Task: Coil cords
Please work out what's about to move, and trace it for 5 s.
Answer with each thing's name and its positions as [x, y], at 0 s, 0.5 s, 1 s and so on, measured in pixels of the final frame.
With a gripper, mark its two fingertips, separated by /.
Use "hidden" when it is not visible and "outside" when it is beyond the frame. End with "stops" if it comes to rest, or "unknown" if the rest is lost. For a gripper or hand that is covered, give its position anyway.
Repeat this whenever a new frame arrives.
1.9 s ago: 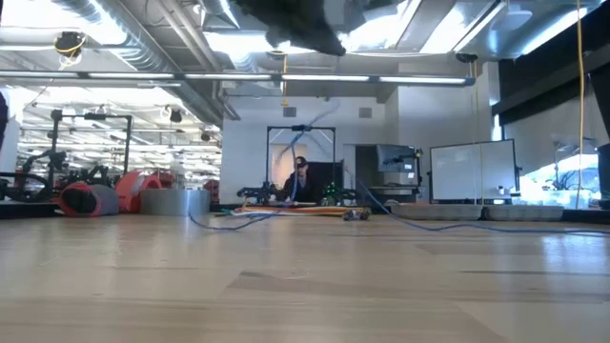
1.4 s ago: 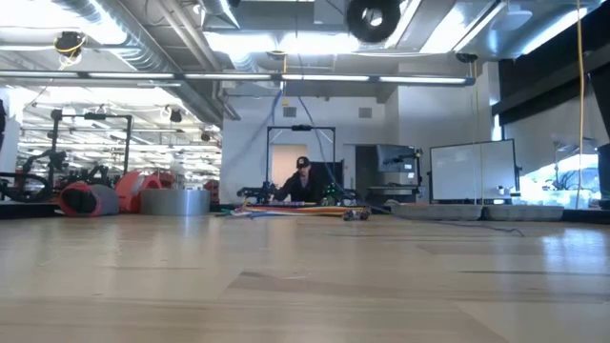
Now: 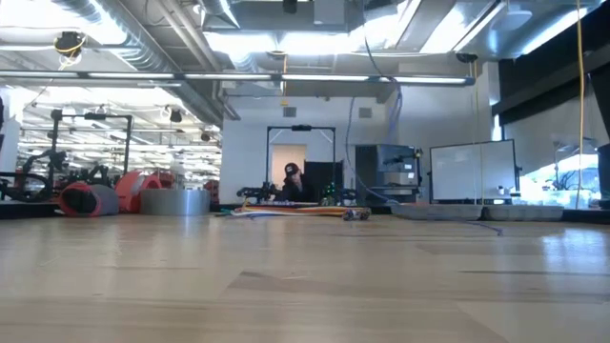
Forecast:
blue cord: [381, 152] [382, 150] [383, 148] [364, 170] [372, 184] [388, 188] [412, 193] [450, 195] [457, 197] [457, 198] [457, 203]
robot's left gripper: [377, 22]/[377, 22] [379, 48]/[379, 48] [376, 77]/[376, 77] [369, 126]/[369, 126] [361, 146]/[361, 146] [322, 133]/[324, 137] [353, 26]/[360, 21] [367, 27]/[372, 14] [421, 51]/[428, 39] [484, 33]/[496, 18] [484, 21]/[492, 12]

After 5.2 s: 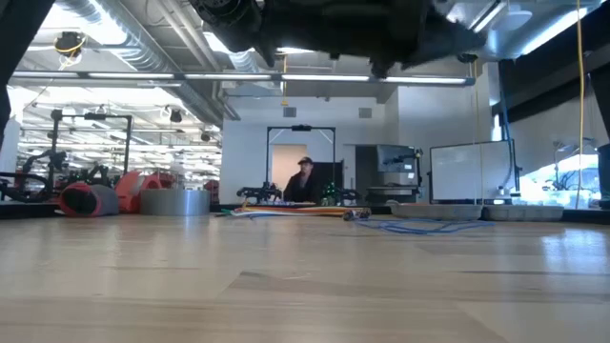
blue cord: [457, 205] [403, 201] [356, 186] [350, 186] [344, 186] [344, 188] [346, 192] [348, 195] [340, 195] [341, 199] [354, 206]
black spool: hidden hidden [375, 4] [366, 13] [358, 23] hidden hidden hidden hidden hidden hidden
robot's left gripper: [481, 41]/[482, 40] [354, 112]/[354, 112] [298, 21]/[298, 21] outside [397, 15]/[397, 15] [383, 35]/[384, 35] [378, 58]/[379, 58] [355, 139]/[355, 139] [323, 173]/[324, 179] [323, 86]/[326, 87] [374, 54]/[379, 43]
robot's right gripper: outside outside outside [373, 22]/[373, 22] [370, 11]/[370, 11] outside outside outside outside outside outside

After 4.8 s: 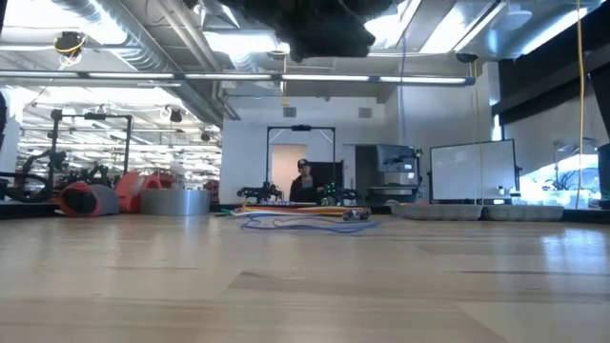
blue cord: [353, 205] [356, 208] [357, 210] [357, 210] [351, 209] [316, 202] [291, 195] [312, 200] [348, 204] [370, 200] [410, 192]
black spool: hidden hidden hidden hidden hidden [370, 4] [359, 38] [346, 68] hidden hidden hidden
robot's left gripper: [366, 50]/[370, 40] [386, 75]/[394, 68] [400, 93]/[409, 88] [395, 109]/[404, 105] [398, 131]/[399, 131] [306, 117]/[306, 117] [296, 34]/[296, 34] [372, 21]/[372, 21] [383, 63]/[383, 63] [381, 72]/[381, 72] [372, 94]/[373, 93]
robot's right gripper: outside outside outside outside outside outside [361, 36]/[361, 36] [353, 46]/[353, 46] [353, 12]/[353, 12] outside outside

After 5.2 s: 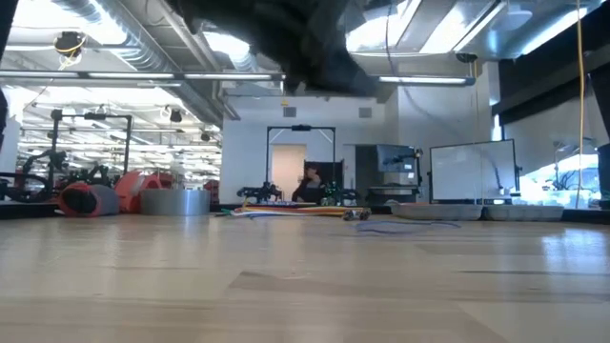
blue cord: [429, 186] [433, 189] [421, 188] [372, 187] [333, 191] [330, 191] [333, 189] [331, 184] [314, 178] [294, 176] [273, 176]
black spool: hidden hidden hidden hidden [370, 38] [343, 37] [326, 23] [324, 3] [323, 2] hidden hidden
robot's left gripper: [368, 91]/[372, 89] [391, 66]/[400, 61] [388, 87]/[388, 87] [335, 84]/[335, 84] [324, 23]/[324, 23] [364, 35]/[365, 34] [362, 30]/[362, 29] outside outside outside outside
robot's right gripper: outside outside outside outside [368, 34]/[368, 34] [341, 36]/[341, 36] outside outside outside outside outside

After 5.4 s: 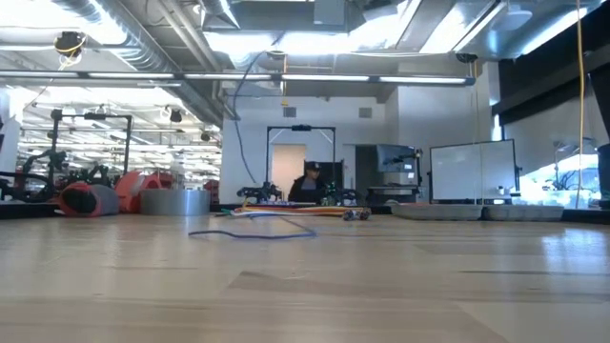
blue cord: [255, 176] [253, 176] [251, 175] [252, 175] [258, 177] [264, 180] [270, 182] [276, 185] [291, 189] [305, 189] [315, 171]
black spool: hidden [327, 23] [335, 57] [335, 61] [335, 61] [335, 61] hidden hidden hidden hidden hidden
robot's left gripper: outside outside [286, 39]/[295, 40] [297, 50]/[304, 48] [298, 58]/[306, 57] [311, 42]/[311, 42] [365, 49]/[365, 49] [335, 91]/[335, 91] [327, 101]/[327, 102] [335, 101]/[336, 101] [355, 61]/[360, 55]
robot's right gripper: outside [339, 16]/[339, 16] [347, 49]/[347, 49] [347, 51]/[347, 51] [347, 51]/[347, 51] [347, 51]/[347, 51] [343, 35]/[343, 35] outside outside outside outside

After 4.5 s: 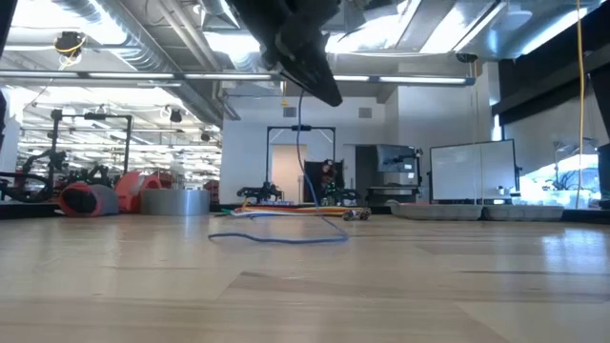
blue cord: [305, 189] [315, 171] [310, 174] [306, 176] [305, 176] [303, 176] [270, 172] [281, 181] [291, 186] [291, 167] [307, 177]
black spool: hidden hidden hidden [374, 8] [373, 8] [373, 8] [382, 31] [356, 81] [333, 34] hidden hidden
robot's left gripper: [335, 101]/[336, 101] [355, 61]/[360, 55] [378, 74]/[383, 66] [370, 95]/[375, 87] [370, 123]/[374, 117] [371, 113]/[371, 113] [301, 69]/[301, 69] [332, 8]/[332, 8] [374, 46]/[374, 46] [371, 51]/[371, 51] [359, 65]/[359, 65]
robot's right gripper: outside outside outside outside outside outside [387, 13]/[387, 13] [362, 60]/[362, 60] [344, 14]/[344, 14] outside outside

